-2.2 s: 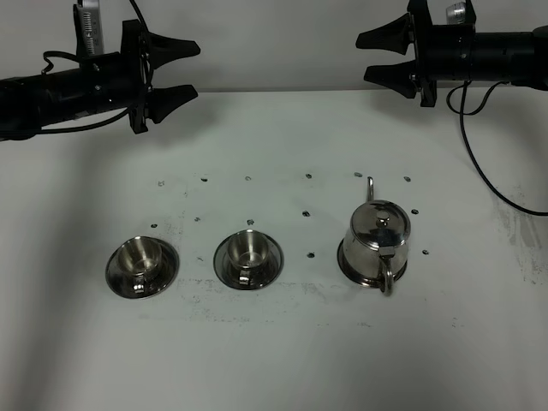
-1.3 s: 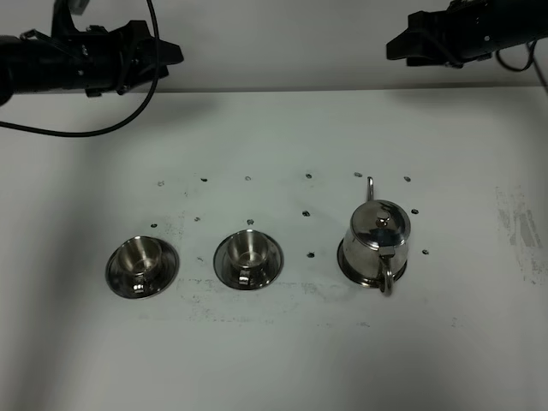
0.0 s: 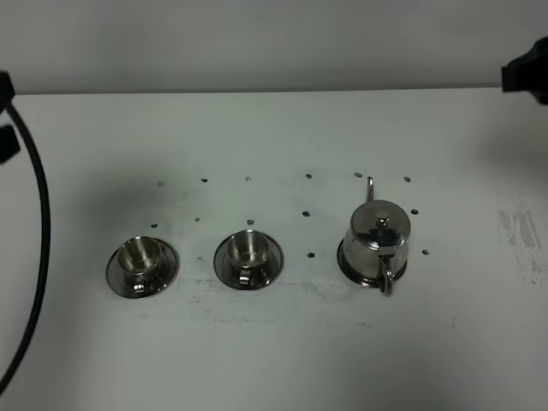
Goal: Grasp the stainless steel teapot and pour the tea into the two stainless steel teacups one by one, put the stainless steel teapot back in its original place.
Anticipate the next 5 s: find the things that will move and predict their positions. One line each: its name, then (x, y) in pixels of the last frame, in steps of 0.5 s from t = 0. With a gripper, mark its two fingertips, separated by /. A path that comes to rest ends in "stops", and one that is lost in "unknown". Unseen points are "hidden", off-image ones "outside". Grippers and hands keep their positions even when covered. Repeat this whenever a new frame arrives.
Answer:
right gripper: (503, 79)/(510, 72) (515, 130)/(522, 117) (533, 157)/(537, 140) (533, 163)/(537, 147) (534, 170)/(538, 155) (527, 175)/(530, 160) (494, 199)/(513, 175) (420, 230)/(460, 212) (381, 234)/(429, 232) (389, 228)/(439, 230) (364, 246)/(414, 241)

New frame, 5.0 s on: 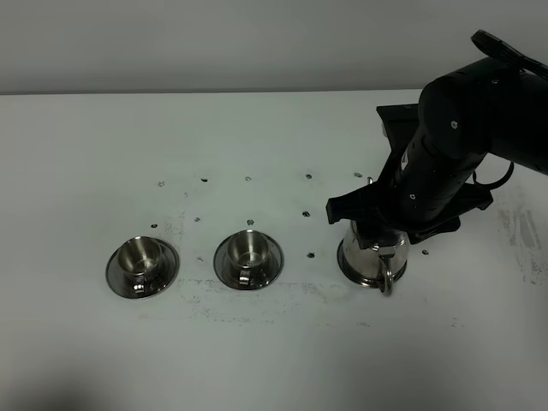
stainless steel teapot: (377, 241) (377, 241) (377, 241) (377, 240) (378, 237) (377, 232) (380, 228) (376, 215) (349, 182) (304, 150) (252, 144)
right gripper: (364, 246)/(414, 241) (367, 254)/(419, 249) (363, 261)/(414, 257) (366, 268)/(413, 264) (372, 266)/(405, 263) (383, 264)/(395, 262) (388, 259)/(400, 257) (393, 245)/(404, 241) (383, 209)/(391, 202) (348, 167)/(352, 159) (297, 149)/(297, 140)

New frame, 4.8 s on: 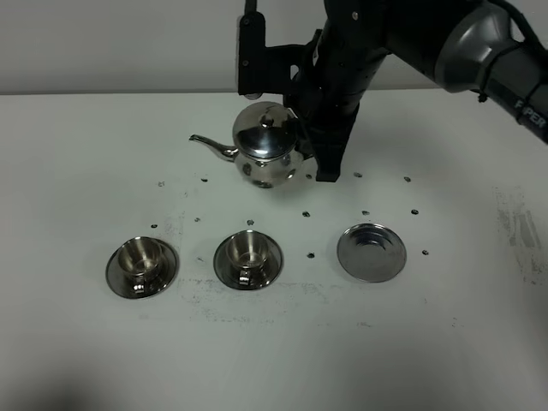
stainless steel teapot: (265, 146) (224, 140) (200, 164) (185, 187) (191, 193) stops
right gripper: (310, 154)/(312, 146) (268, 138)/(267, 129) (242, 155)/(240, 147) (225, 173)/(221, 166) (228, 177)/(224, 171) (228, 176)/(223, 169) (225, 173)/(221, 167) (223, 171)/(218, 164) stops

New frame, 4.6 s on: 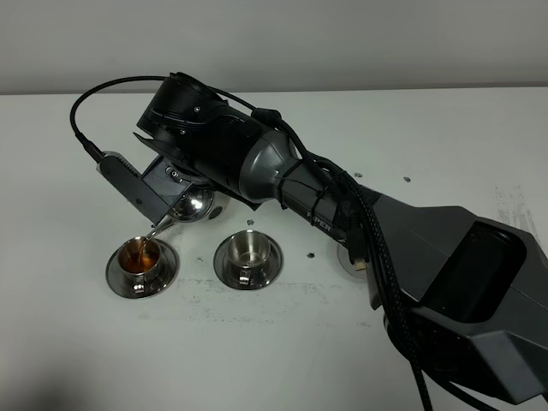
stainless steel teapot: (191, 191) (192, 189) (193, 187) (194, 185) (193, 185) (190, 186) (183, 185) (167, 205) (149, 231) (125, 266) (128, 300)
right gripper: (221, 170)/(217, 163) (221, 167)/(217, 160) (222, 165)/(218, 158) (223, 163)/(218, 156) (222, 163)/(218, 156) (220, 164)/(216, 158) (217, 167)/(212, 160) (208, 190)/(204, 183) (198, 220)/(195, 212) (176, 276)/(178, 267) (178, 314)/(181, 305)

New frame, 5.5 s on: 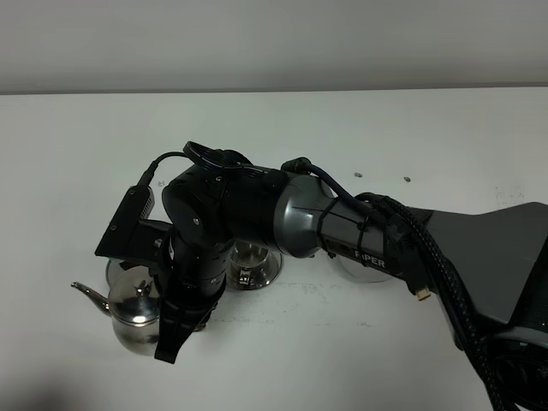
stainless steel teapot: (141, 311) (149, 299) (229, 205) (272, 199) (305, 196) (303, 205) (307, 200) (305, 197) (308, 197) (305, 192) (303, 190)
right gripper: (187, 326)/(190, 318) (197, 312)/(199, 304) (279, 216)/(281, 206) (318, 196)/(317, 187) (347, 182)/(343, 175) (343, 189)/(339, 182) (345, 181)/(340, 174) (341, 178)/(337, 171) (343, 178)/(338, 171) (339, 172)/(335, 166) (336, 169)/(332, 163)

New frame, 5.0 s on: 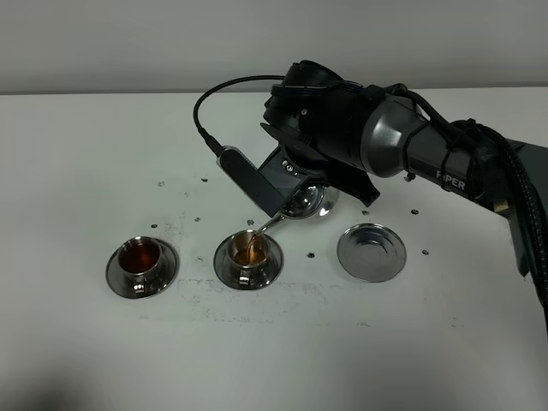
stainless steel teapot: (303, 190) (302, 189) (300, 187) (299, 186) (301, 184) (301, 183) (299, 183) (298, 185) (292, 191) (283, 179) (273, 163)
right gripper: (337, 170)/(332, 163) (335, 168)/(330, 161) (333, 166)/(328, 159) (331, 165)/(327, 158) (332, 162)/(327, 155) (331, 160)/(327, 153) (329, 161)/(325, 154) (328, 164)/(324, 157) (327, 174)/(323, 168) (324, 178)/(323, 171) (319, 179)/(324, 170)

